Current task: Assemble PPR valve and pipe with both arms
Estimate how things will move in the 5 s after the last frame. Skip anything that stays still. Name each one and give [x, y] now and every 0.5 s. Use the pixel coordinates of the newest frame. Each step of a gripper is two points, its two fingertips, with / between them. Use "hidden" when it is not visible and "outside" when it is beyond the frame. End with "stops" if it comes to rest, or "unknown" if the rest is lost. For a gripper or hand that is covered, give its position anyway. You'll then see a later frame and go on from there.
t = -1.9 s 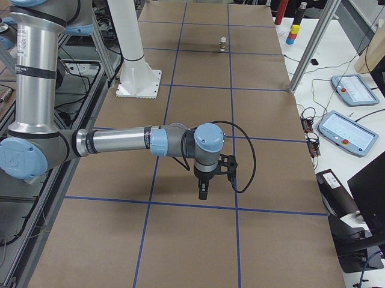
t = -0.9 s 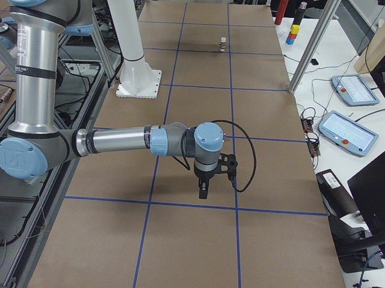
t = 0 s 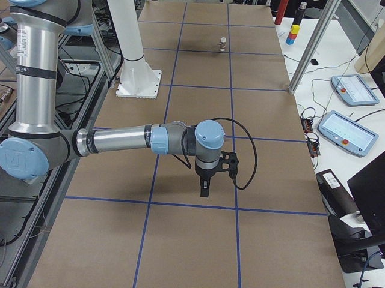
robot's left gripper: outside/[221, 4] [225, 13]/[224, 18] [220, 28]/[220, 34] [219, 36]/[218, 42] [219, 37]/[219, 44] [220, 38]/[219, 45] [221, 40]/[220, 46] stops
robot's right gripper: [205, 173]/[205, 194] [211, 168]/[211, 188] stops

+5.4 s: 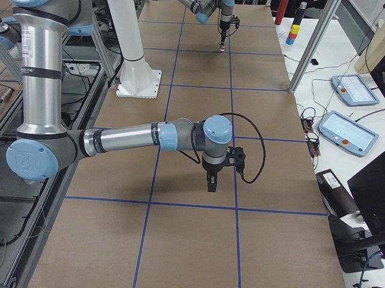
white and brass PPR valve: [223, 44] [225, 42] [227, 44] [227, 52] [226, 60] [224, 70] [222, 79] [222, 81] stops
robot's left gripper: [222, 41]/[222, 46] [223, 41]/[222, 45] [228, 36]/[228, 40] [228, 43]/[229, 47] [225, 61]/[226, 66] [224, 72]/[225, 77] [222, 77]/[223, 82] [222, 78]/[222, 83] [221, 78]/[222, 83] [222, 74]/[222, 84] [226, 68]/[226, 77]
robot's right gripper: [210, 169]/[211, 189] [210, 169]/[211, 189] [211, 167]/[211, 187] [210, 167]/[211, 188] [210, 167]/[210, 187] [210, 166]/[210, 187] [210, 166]/[211, 186] [210, 166]/[211, 186] [210, 166]/[211, 187] [211, 166]/[211, 187] [216, 160]/[217, 180]

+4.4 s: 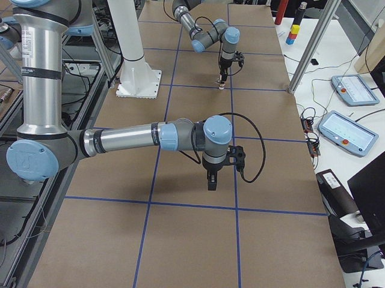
robot's left gripper: [222, 74]/[222, 84] [225, 70]/[226, 79] [226, 48]/[225, 56] [226, 36]/[225, 44] stops
robot's right gripper: [211, 166]/[211, 187] [214, 162]/[215, 182] [227, 136]/[230, 153] [225, 126]/[229, 140] [220, 126]/[225, 139] [222, 126]/[226, 139] [221, 129]/[225, 141] [220, 130]/[224, 142] [220, 132]/[223, 141] stops

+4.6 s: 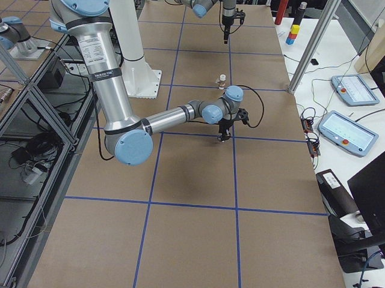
small chrome pipe fitting: [222, 137] [222, 137] [222, 137] [222, 137] [229, 117] [236, 98] [238, 84] [232, 78] [226, 72] [224, 71] [223, 72]
robot's right gripper: [220, 133]/[223, 141] [220, 134]/[222, 141] [220, 135]/[222, 141] [221, 135]/[222, 139] [229, 129]/[230, 133] [239, 102]/[240, 106] [238, 74]/[238, 77] [229, 67]/[229, 70] [225, 67]/[225, 70] [224, 70]/[224, 73] [224, 71]/[223, 74]

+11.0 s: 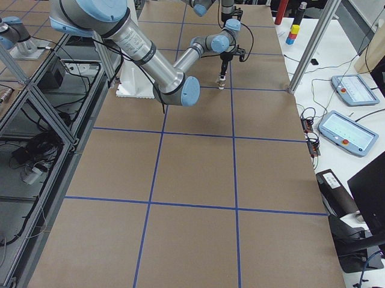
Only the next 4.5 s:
robot's left gripper: [227, 32]/[224, 40] [227, 32]/[224, 39] [227, 31]/[225, 39] [228, 24]/[226, 31] [227, 3]/[223, 9] outside outside stops
robot's right gripper: [223, 70]/[222, 78] [223, 70]/[222, 78] [225, 61]/[224, 71] [231, 69]/[230, 80] [234, 116]/[238, 130] [228, 143]/[232, 161] [225, 176]/[226, 196] [223, 177]/[224, 197] [219, 172]/[219, 192] [218, 173]/[217, 193]

